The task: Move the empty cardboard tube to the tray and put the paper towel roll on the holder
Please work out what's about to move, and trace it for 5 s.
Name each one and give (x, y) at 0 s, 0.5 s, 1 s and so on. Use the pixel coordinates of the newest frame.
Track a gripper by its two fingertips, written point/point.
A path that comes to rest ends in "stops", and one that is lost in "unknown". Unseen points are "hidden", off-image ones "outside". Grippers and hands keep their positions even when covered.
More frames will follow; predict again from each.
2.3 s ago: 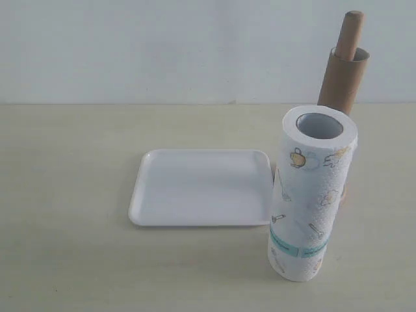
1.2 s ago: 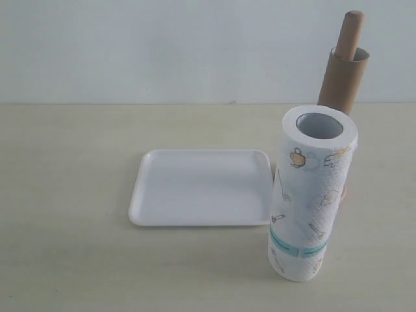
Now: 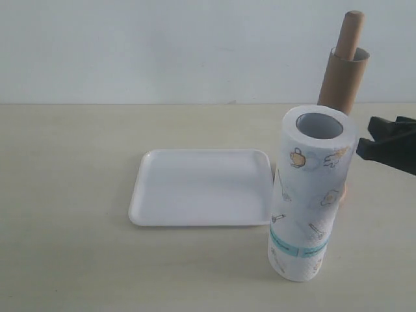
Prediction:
robot's right gripper: (371, 127)/(401, 128) (350, 130)/(387, 126) (357, 134)/(394, 133) (367, 136)/(405, 137) (365, 128)/(395, 127) (349, 127)/(374, 121) (335, 125)/(368, 114) (327, 128)/(358, 119) (314, 121)/(343, 112) (319, 125)/(342, 118) (319, 123)/(341, 116)

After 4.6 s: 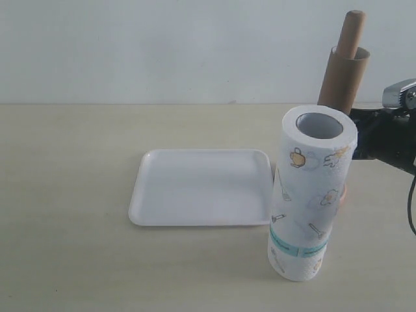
brown cardboard tube: (332, 118) (333, 111) (358, 49) hidden hidden hidden hidden (172, 57) (179, 102) (188, 157) (207, 169)
robot's right gripper: (319, 125)/(342, 118) (320, 117)/(343, 110) (342, 58)/(370, 50) outside outside outside outside (136, 31)/outside (142, 125)/(150, 87) (176, 168)/(183, 136) (194, 185)/(201, 155)

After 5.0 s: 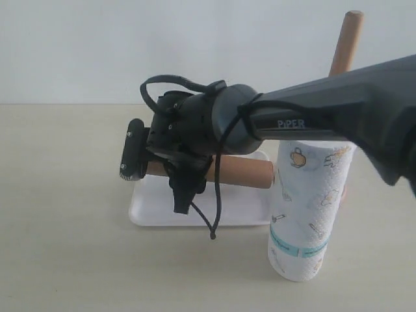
brown cardboard tube: (207, 169) (198, 181) (203, 182) (205, 185) (206, 188) (205, 181) (203, 189) (202, 197) stops
robot's right gripper: (194, 185)/(201, 155) (186, 194)/(192, 164) (193, 196)/(199, 166) (195, 202)/(200, 172) (200, 207)/(206, 168) (199, 188)/(207, 147) (182, 159)/(193, 111) (200, 81)/(200, 81) (206, 71)/(206, 71) (206, 70)/(206, 70) outside

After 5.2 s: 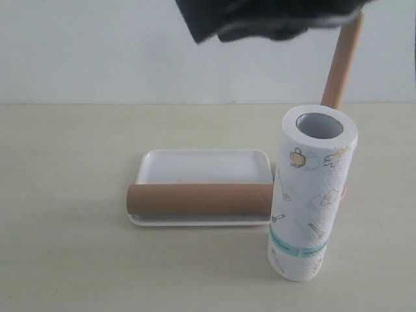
robot's left gripper: outside outside outside outside outside outside outside outside outside outside (109, 108)/(110, 110)
robot's right gripper: (227, 22)/(227, 22) (395, 127)/(395, 127) outside outside outside stops

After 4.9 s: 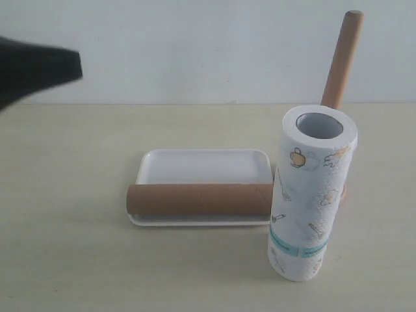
printed white paper towel roll: (309, 193) (309, 193) (309, 193) (309, 193) (309, 193) (314, 160) (323, 104) (332, 55) (342, 32) (352, 8) (352, 2)
robot's left gripper: (88, 74)/(89, 75) (185, 180)/(186, 183) (203, 146)/(238, 200) (245, 155)/(275, 206) (282, 158)/(314, 213) (301, 166)/(329, 207) (310, 154)/(338, 190) outside outside outside outside

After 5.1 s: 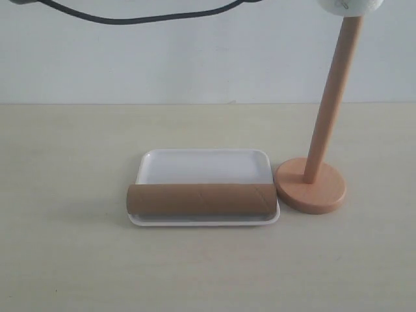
printed white paper towel roll: (352, 1) (354, 6) (348, 38) (346, 77) (341, 101) (337, 103) (334, 105) (332, 105) (331, 104) (329, 103) (326, 117)
robot's left gripper: outside outside outside/(395, 8) (336, 53)/(375, 74) (332, 79)/(368, 101) (332, 80)/(368, 100) (323, 83)/(360, 103) (323, 85)/(361, 105) (327, 68)/(368, 88) (321, 73)/(361, 95) (318, 70)/(365, 95)

